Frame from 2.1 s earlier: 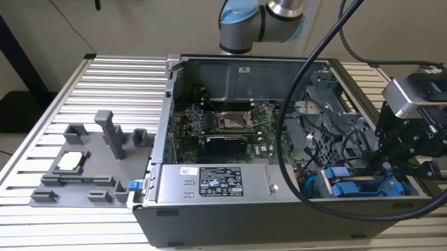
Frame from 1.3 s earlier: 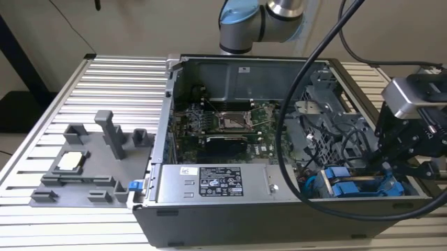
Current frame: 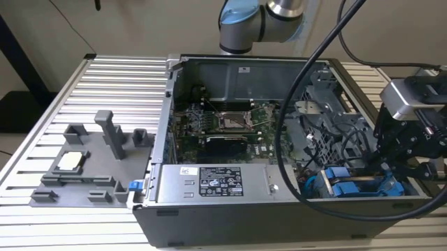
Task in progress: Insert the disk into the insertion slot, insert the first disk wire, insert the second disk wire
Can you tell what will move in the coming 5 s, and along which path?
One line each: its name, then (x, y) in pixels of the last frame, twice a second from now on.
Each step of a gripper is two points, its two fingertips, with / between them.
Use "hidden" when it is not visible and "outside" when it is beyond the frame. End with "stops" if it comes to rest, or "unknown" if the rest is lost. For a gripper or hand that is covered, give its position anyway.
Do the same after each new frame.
gripper: (372, 162)/(374, 167) (371, 163)/(373, 168) (370, 164)/(372, 169) (369, 163)/(372, 169) (369, 161)/(374, 170) (372, 158)/(377, 167) (376, 154)/(381, 163) (380, 149)/(385, 158) (384, 145)/(389, 154) (384, 144)/(389, 153) (381, 139)/(386, 148)

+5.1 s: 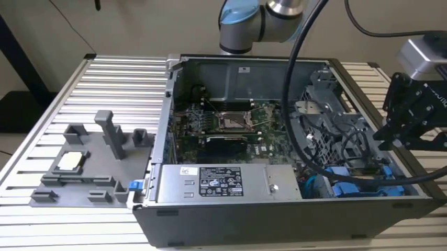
gripper: (380, 138)/(385, 147) (375, 131)/(379, 139) (372, 128)/(377, 137) (367, 128)/(372, 137) (359, 129)/(363, 137) (351, 129)/(355, 137) (345, 128)/(349, 136) (343, 128)/(348, 136) (343, 129)/(348, 137) (340, 130)/(344, 138) (338, 130)/(342, 138)

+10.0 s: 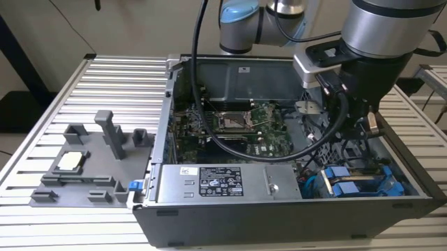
black disk wire: (319, 130) (322, 132) (325, 134) (328, 136) (330, 138) (332, 139) (334, 141) stops
gripper: (332, 136)/(334, 139) (336, 142)/(338, 144) (341, 148)/(343, 152) (345, 152)/(347, 155) (351, 155)/(353, 158) (356, 158)/(358, 162) (359, 162)/(362, 165) stops

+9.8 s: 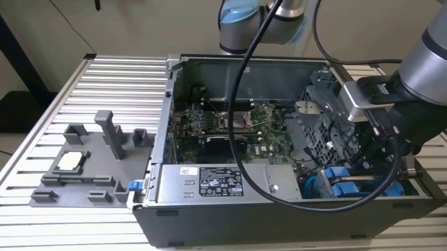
black disk wire: (336, 143) (336, 143) (336, 143) (336, 143) (336, 142) (335, 141) (335, 140) (333, 139) (331, 136) stops
gripper: (358, 162)/(360, 166) (358, 163)/(359, 166) (357, 163)/(359, 167) (357, 164)/(358, 168) (357, 164)/(358, 168) (356, 162)/(359, 170) (358, 159)/(362, 167) (359, 158)/(363, 165) (359, 158)/(363, 165) (364, 151)/(368, 159) (366, 146)/(370, 154)

